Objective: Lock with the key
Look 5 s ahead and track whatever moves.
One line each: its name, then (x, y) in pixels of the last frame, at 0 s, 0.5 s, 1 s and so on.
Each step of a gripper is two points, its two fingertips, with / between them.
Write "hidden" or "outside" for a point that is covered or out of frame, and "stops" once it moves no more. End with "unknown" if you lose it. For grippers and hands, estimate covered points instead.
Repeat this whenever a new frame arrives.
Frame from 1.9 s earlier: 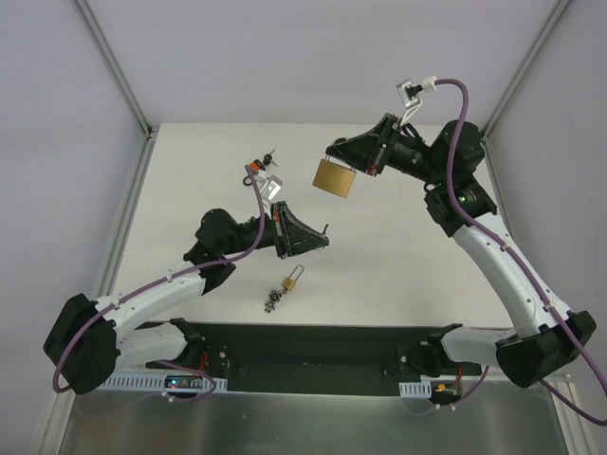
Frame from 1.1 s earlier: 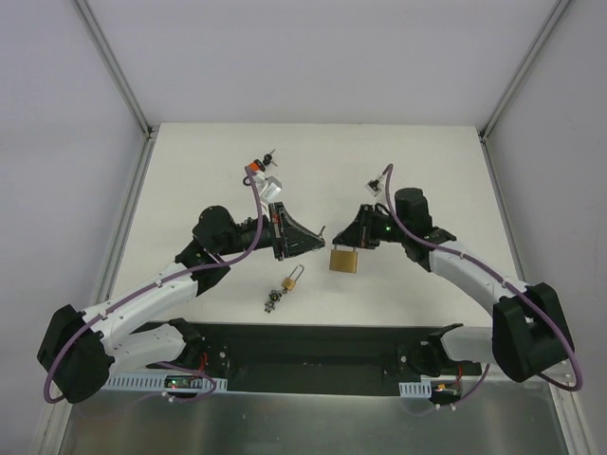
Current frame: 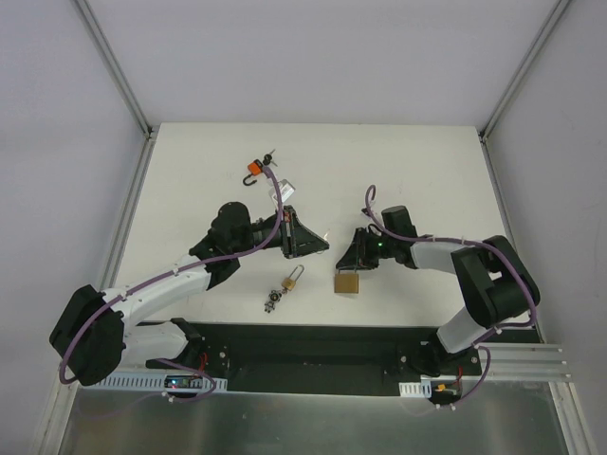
small silver key: (324, 240) (324, 244) (324, 258) (326, 269) (329, 280) stops
robot's left gripper: (329, 243)/(329, 244) (328, 248)/(329, 249) (327, 263)/(328, 263) (327, 279)/(327, 279) (324, 281)/(333, 280) (324, 274)/(338, 273) (318, 253)/(337, 256) (284, 251)/(309, 256) (274, 265)/(297, 273) (280, 280)/(297, 287) (290, 281)/(297, 284)
robot's right gripper: (336, 265)/(339, 266) (339, 261)/(349, 265) (344, 261)/(360, 266) (347, 250)/(364, 256) (347, 248)/(365, 254) (347, 246)/(365, 253) (347, 244)/(366, 251) (346, 239)/(365, 247) stops

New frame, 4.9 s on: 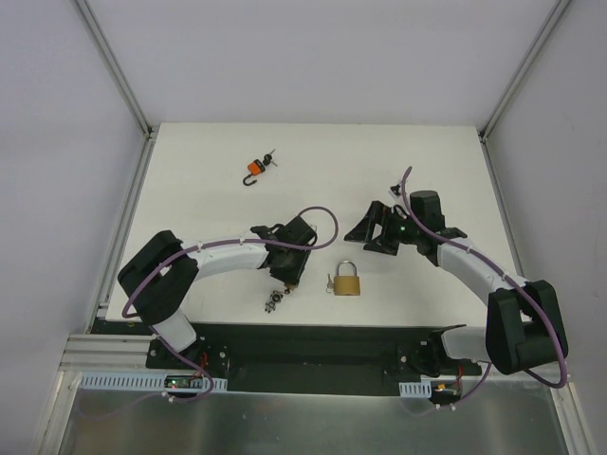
small brass padlock: (294, 280) (293, 277) (311, 249) (321, 235) (322, 234) (325, 234) (327, 232) (328, 224) stops
key with panda keychain: (276, 300) (275, 299) (296, 267) (308, 253) (312, 256) (317, 260) (321, 263) (316, 252) stops
robot's left gripper: (290, 281)/(297, 284) (289, 277)/(296, 280) (306, 239)/(313, 243) (313, 232)/(320, 237) (316, 232)/(323, 236) (317, 234)/(323, 238) (310, 224)/(335, 240) (327, 232)/(335, 239) (334, 233)/(337, 236) stops
robot's right gripper: (346, 237)/(364, 246) (344, 234)/(362, 242) (336, 215)/(348, 220) (323, 217)/(327, 215) (325, 217)/(326, 216) (323, 217)/(323, 217) (323, 215)/(323, 215) (327, 206)/(327, 206) (330, 204)/(330, 204) (331, 205)/(332, 205) (335, 196)/(336, 191)

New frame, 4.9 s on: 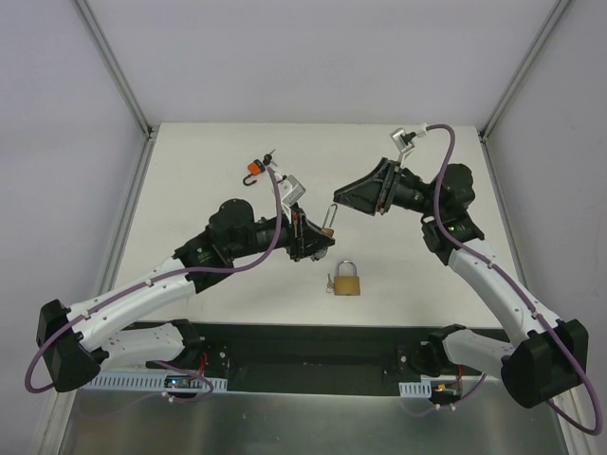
small brass padlock: (329, 222) (333, 224) (334, 229) (334, 229) (337, 229) (337, 230) (334, 232) (335, 235) (335, 236) (331, 221) (327, 196)
key with panda keychain: (320, 251) (324, 256) (325, 260) (324, 260) (328, 260) (329, 260) (326, 261) (325, 263) (325, 263) (322, 249) (319, 226)
robot's left gripper: (333, 236)/(335, 239) (338, 238)/(339, 241) (340, 240)/(341, 244) (341, 241)/(342, 244) (345, 241)/(345, 244) (342, 238)/(343, 242) (340, 240)/(341, 243) (342, 243)/(342, 246) (342, 243)/(342, 246) (339, 240)/(339, 243) (316, 200)/(321, 228)
robot's right gripper: (334, 196)/(335, 192) (339, 209)/(338, 203) (331, 216)/(330, 215) (330, 213)/(330, 213) (331, 214)/(331, 214) (332, 215)/(332, 215) (329, 217)/(329, 217) (330, 222)/(330, 222) (332, 225)/(332, 224) (331, 225)/(331, 225) (324, 183)/(324, 183)

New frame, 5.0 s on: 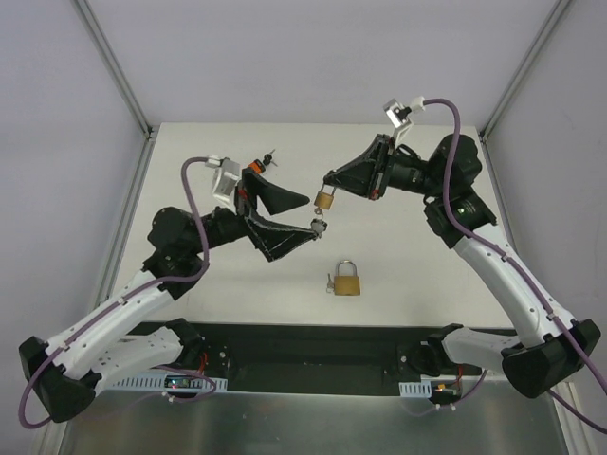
small brass padlock: (326, 192) (332, 180) (331, 184) (331, 185) (331, 187) (331, 186) (328, 182) (322, 194) (311, 247) (312, 270) (311, 271)
key with panda keychain: (319, 224) (322, 212) (322, 213) (323, 212) (325, 212) (322, 217) (316, 233) (308, 232) (298, 230) stops
robot's left gripper: (309, 198)/(315, 230) (290, 210)/(302, 242) (309, 204)/(320, 238) (326, 198)/(334, 227) (334, 213)/(335, 219) (328, 219)/(329, 225) (324, 236)/(324, 242) (313, 230)/(315, 235) (304, 231)/(308, 234) stops
robot's right gripper: (325, 177)/(325, 177) (332, 162)/(332, 162) (331, 167)/(331, 167) (330, 171)/(330, 171) (331, 169)/(331, 169) (330, 169)/(330, 169) (326, 162)/(326, 162) (320, 181)/(320, 181) (306, 240)/(306, 240) (308, 263)/(308, 263) (308, 262)/(309, 262)

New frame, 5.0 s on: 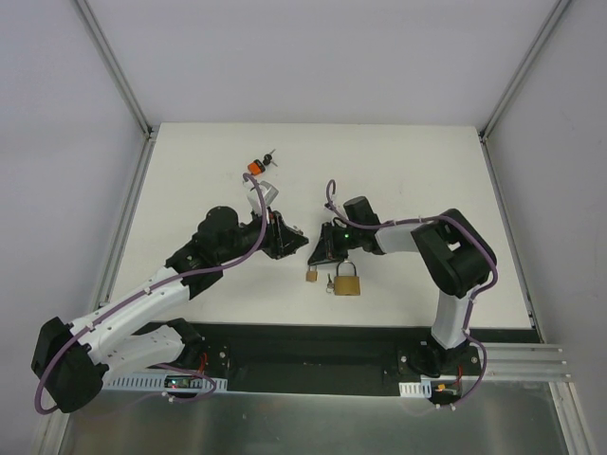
key with panda keychain: (296, 233) (295, 240) (295, 250) (294, 267) (296, 271) (300, 267) stops
robot's left gripper: (303, 235)/(307, 237) (301, 242)/(305, 245) (300, 249)/(305, 252) (302, 264)/(306, 265) (305, 270)/(310, 270) (297, 265)/(312, 265) (288, 253)/(312, 254) (273, 244)/(302, 244) (232, 230)/(263, 226) (230, 227)/(263, 226) (241, 201)/(270, 201)
robot's right gripper: (308, 262)/(310, 262) (310, 261)/(312, 261) (318, 256)/(323, 257) (326, 228)/(342, 229) (332, 231)/(352, 232) (333, 236)/(353, 236) (333, 236)/(354, 236) (334, 235)/(356, 235) (338, 223)/(360, 221) stops

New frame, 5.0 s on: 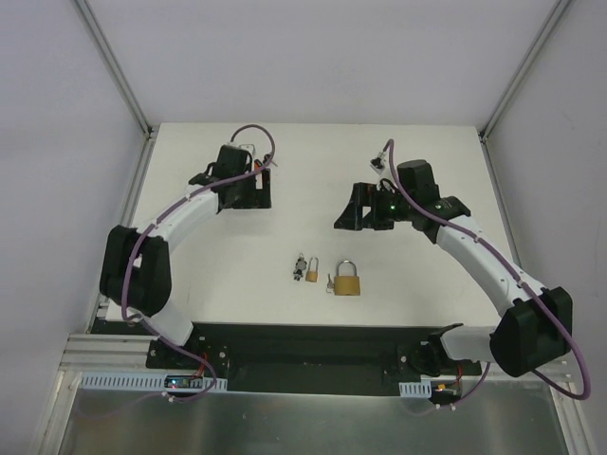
orange padlock: (254, 172) (254, 172) (256, 173) (258, 175) (260, 194) (269, 214) (272, 221) (273, 221) (273, 220) (268, 217) (261, 210)
black-headed keys: (269, 158) (269, 158) (270, 160) (270, 161) (271, 177) (280, 197) (285, 206) (285, 206) (285, 206) (285, 208) (284, 215)
robot's left gripper: (241, 203)/(270, 203) (245, 168)/(270, 169) (248, 163)/(272, 165) (255, 167)/(271, 168) (261, 186)/(271, 186) (272, 203)/(287, 208) (270, 205)/(289, 210) (278, 226)/(279, 226) (271, 230)/(272, 230) (262, 224)/(263, 224) (251, 211)/(252, 211)

